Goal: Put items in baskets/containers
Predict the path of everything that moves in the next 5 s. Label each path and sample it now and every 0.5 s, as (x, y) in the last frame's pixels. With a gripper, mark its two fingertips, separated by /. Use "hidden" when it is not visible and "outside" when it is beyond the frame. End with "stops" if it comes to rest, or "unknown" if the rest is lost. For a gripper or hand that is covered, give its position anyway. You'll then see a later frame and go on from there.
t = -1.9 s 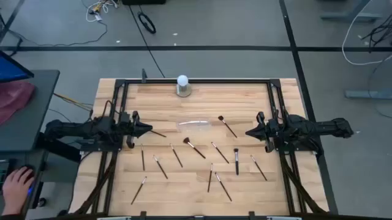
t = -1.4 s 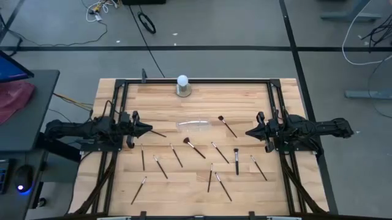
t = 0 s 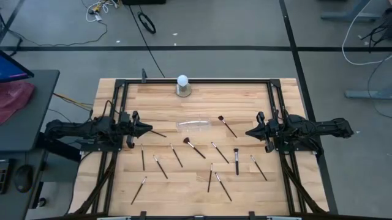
robot's left gripper: (153, 127)/(153, 129) (152, 120)/(152, 121) (156, 123)/(156, 124) (154, 130)/(155, 130) (152, 148)/(153, 149) (139, 151)/(140, 151) (136, 152)/(143, 154) (139, 152)/(145, 154) (142, 154)/(143, 154) (143, 154)/(143, 155) (147, 152)/(147, 152)

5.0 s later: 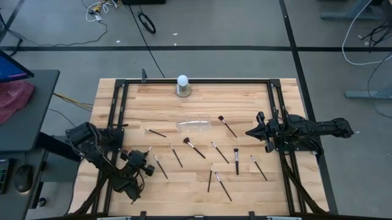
thin black makeup brush: (143, 157) (160, 162) (176, 167) (198, 191) (215, 203) (222, 204) (222, 204) (222, 204) hidden hidden (230, 202)
robot's left gripper: (147, 152)/(147, 152) (164, 150)/(164, 150) (184, 161)/(185, 161) (205, 161)/(205, 161) (198, 162)/(198, 162) (197, 158)/(197, 158) (197, 151)/(197, 151) (200, 149)/(200, 149) (197, 162)/(197, 162) stops
robot's right gripper: (245, 134)/(245, 133) (245, 134)/(245, 133) (245, 134)/(245, 133) (246, 133)/(246, 133) (247, 130)/(247, 130) (245, 148)/(245, 148) (234, 176)/(234, 175) (221, 195)/(220, 187) (217, 209)/(219, 199) (220, 204)/(224, 195) (222, 202)/(224, 196)

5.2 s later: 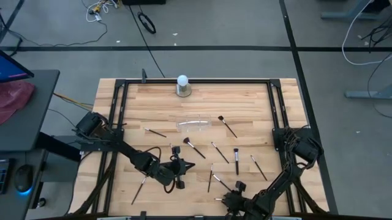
thin black makeup brush: (230, 202) (230, 202) (229, 202) (220, 198) (211, 195) (205, 189) (200, 183) (198, 181) (195, 173) (185, 147) (182, 125)
robot's left gripper: (195, 164)/(195, 164) (194, 166)/(195, 166) (194, 168)/(194, 169) (191, 182)/(190, 184) (200, 183)/(197, 193) (205, 183)/(202, 193) (206, 180)/(204, 186) (205, 182)/(205, 183) (206, 179)/(206, 179) (186, 146)/(187, 147) (182, 122)/(183, 122)
robot's right gripper: (222, 201)/(224, 196) (223, 200)/(224, 197) (224, 198)/(224, 198) (216, 192)/(216, 192) (208, 194)/(208, 194) (197, 185)/(197, 184) (194, 181)/(194, 181) (194, 182)/(194, 181) (206, 180)/(209, 173) (209, 186)/(213, 177) (200, 186)/(202, 179)

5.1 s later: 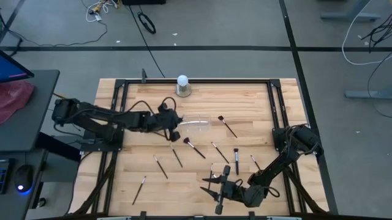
thick black makeup brush: (236, 161) (236, 161) (236, 161) (236, 161) (236, 161) (236, 161) (236, 161) hidden (237, 160) (228, 153) (204, 163)
robot's left gripper: (182, 120)/(182, 121) (180, 122)/(180, 123) (181, 123)/(181, 124) (181, 121)/(182, 125) (180, 120)/(183, 126) (181, 125)/(183, 133) (179, 150)/(180, 158) (179, 150)/(180, 158) (179, 149)/(180, 158) (179, 150)/(181, 158) (193, 162)/(193, 170)
robot's right gripper: (200, 186)/(202, 179) (199, 185)/(201, 178) (199, 185)/(201, 178) (199, 185)/(201, 178) (199, 185)/(201, 178) (216, 179)/(219, 171) (233, 168)/(240, 162) (234, 160)/(240, 156) (238, 157)/(239, 156) (225, 152)/(226, 152) (203, 166)/(203, 164)

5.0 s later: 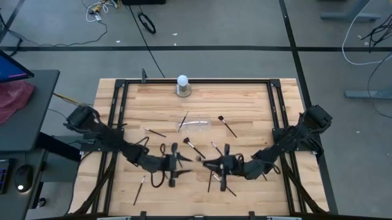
thick black makeup brush: (204, 163) (200, 172) (200, 172) (199, 166) (197, 142) (195, 120) stops
robot's left gripper: (193, 162)/(193, 170) (198, 168)/(196, 177) (202, 170)/(199, 179) (201, 173)/(200, 175) (200, 135)/(200, 137) (196, 119)/(197, 121) (194, 119)/(195, 122) (193, 118)/(195, 121) (192, 113)/(194, 118) (189, 130)/(190, 135) (181, 153)/(182, 158)
robot's right gripper: (203, 166)/(203, 164) (200, 175)/(200, 174) (200, 175)/(200, 173) (201, 176)/(201, 172) (209, 171)/(210, 165) (209, 171)/(210, 166) (209, 171)/(210, 166) (209, 171)/(210, 166) (209, 171)/(210, 166) (212, 169)/(214, 164) (212, 156)/(216, 151)

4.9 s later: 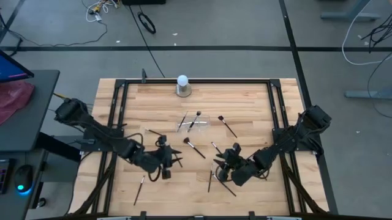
thin black makeup brush: (220, 153) (220, 153) (218, 151) (217, 149) (208, 151) (201, 156) (199, 160) (200, 163) (201, 163) (200, 163) (198, 161)
robot's left gripper: (182, 152)/(183, 157) (183, 152)/(184, 157) (184, 151)/(185, 156) (184, 151)/(185, 156) (191, 159)/(191, 165) (207, 159)/(206, 167) (210, 163)/(209, 169) (207, 167)/(207, 167) (204, 165)/(204, 165) stops
robot's right gripper: (213, 159)/(216, 155) (215, 150)/(218, 146) (220, 149)/(220, 148) (215, 145)/(216, 145) (203, 148)/(204, 148) (197, 156)/(197, 156) (197, 158)/(197, 157) (200, 163)/(201, 159) (199, 164)/(201, 155) (197, 162)/(197, 160) (198, 158)/(198, 158)

